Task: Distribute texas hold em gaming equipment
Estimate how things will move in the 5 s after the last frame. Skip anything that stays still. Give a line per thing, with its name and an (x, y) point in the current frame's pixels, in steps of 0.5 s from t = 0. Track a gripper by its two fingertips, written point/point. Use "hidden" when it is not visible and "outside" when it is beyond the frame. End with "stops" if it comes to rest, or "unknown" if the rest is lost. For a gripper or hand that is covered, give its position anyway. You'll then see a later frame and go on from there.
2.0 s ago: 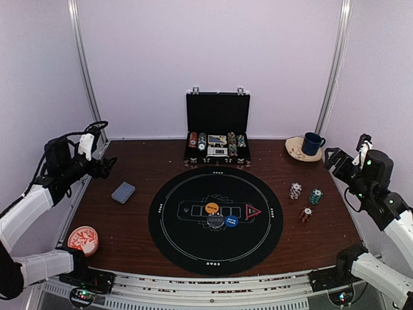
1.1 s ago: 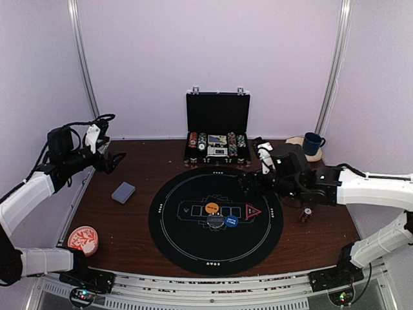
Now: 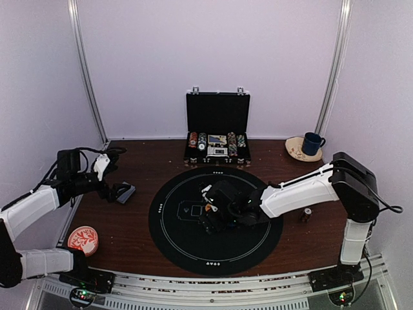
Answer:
robot's right gripper: (201, 221)/(222, 206) (201, 223)/(221, 209) (202, 225)/(220, 212) (203, 224)/(218, 213) (202, 230)/(215, 220) (204, 246)/(216, 235) (200, 264)/(211, 251) (203, 269)/(214, 255) (203, 271)/(215, 256) (204, 271)/(222, 249) (202, 214)/(225, 200)

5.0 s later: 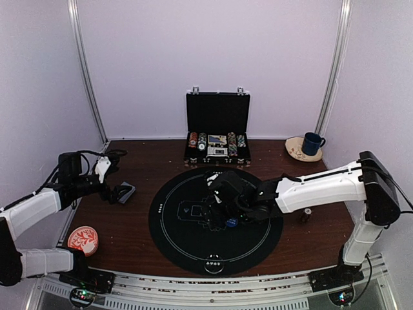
robot's right gripper: (202, 214)/(225, 200) (206, 212)/(227, 201) (220, 225)/(240, 213) (221, 224)/(239, 215) (223, 223)/(238, 216) (222, 224)/(235, 218) (222, 224)/(233, 219) (216, 226)/(227, 220) (195, 224)/(206, 217) (169, 217)/(179, 210) (155, 213)/(166, 206)

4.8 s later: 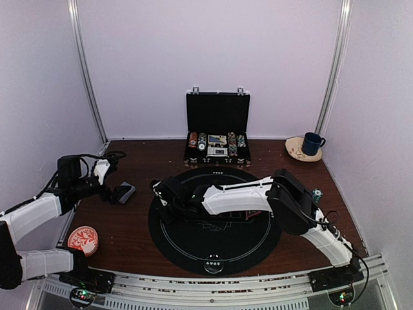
robot's right gripper: (158, 214)/(168, 207) (151, 210)/(161, 203) (157, 213)/(171, 203) (163, 218)/(172, 210) (161, 216)/(167, 211) (160, 214)/(166, 209) (158, 214)/(164, 209) (156, 214)/(165, 207) (185, 201)/(202, 189) (242, 216)/(260, 208) (245, 222)/(261, 215)

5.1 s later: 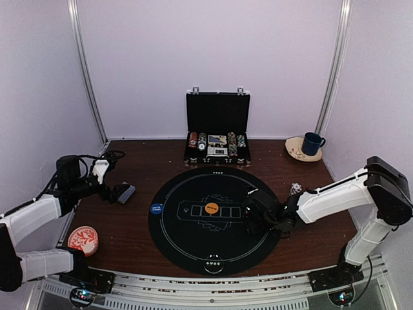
robot's right gripper: (246, 221)/(262, 215) (235, 210)/(249, 206) (219, 195)/(230, 191) (212, 180)/(223, 177) (212, 179)/(227, 175) (205, 197)/(224, 188) (203, 210)/(222, 200) (201, 211)/(216, 204) (202, 211)/(217, 204) stops

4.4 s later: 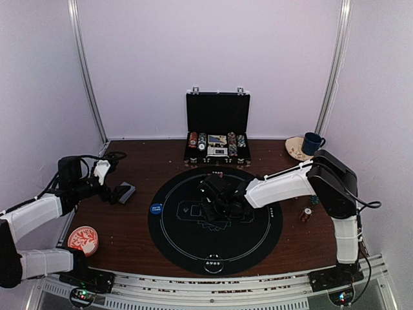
robot's right gripper: (203, 212)/(216, 206) (204, 212)/(216, 207) (205, 212)/(216, 206) (205, 212)/(215, 206) (210, 212)/(220, 206) (231, 210)/(242, 205) (260, 213)/(271, 210) (271, 213)/(282, 210) (269, 212)/(280, 210) (267, 212)/(282, 209) (264, 192)/(289, 189)

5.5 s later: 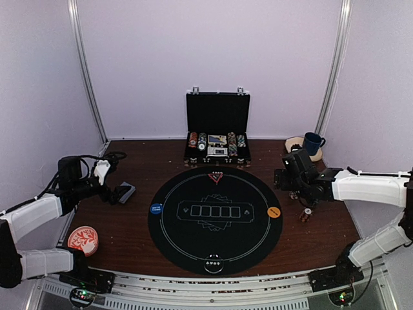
robot's right gripper: (278, 175)/(303, 176) (286, 176)/(309, 180) (287, 178)/(310, 183) (289, 181)/(309, 185) (288, 185)/(306, 188) (290, 185)/(304, 188) (291, 185)/(303, 187) (292, 185)/(302, 187) (293, 185)/(302, 187) (287, 184)/(297, 185) (229, 184)/(239, 181)

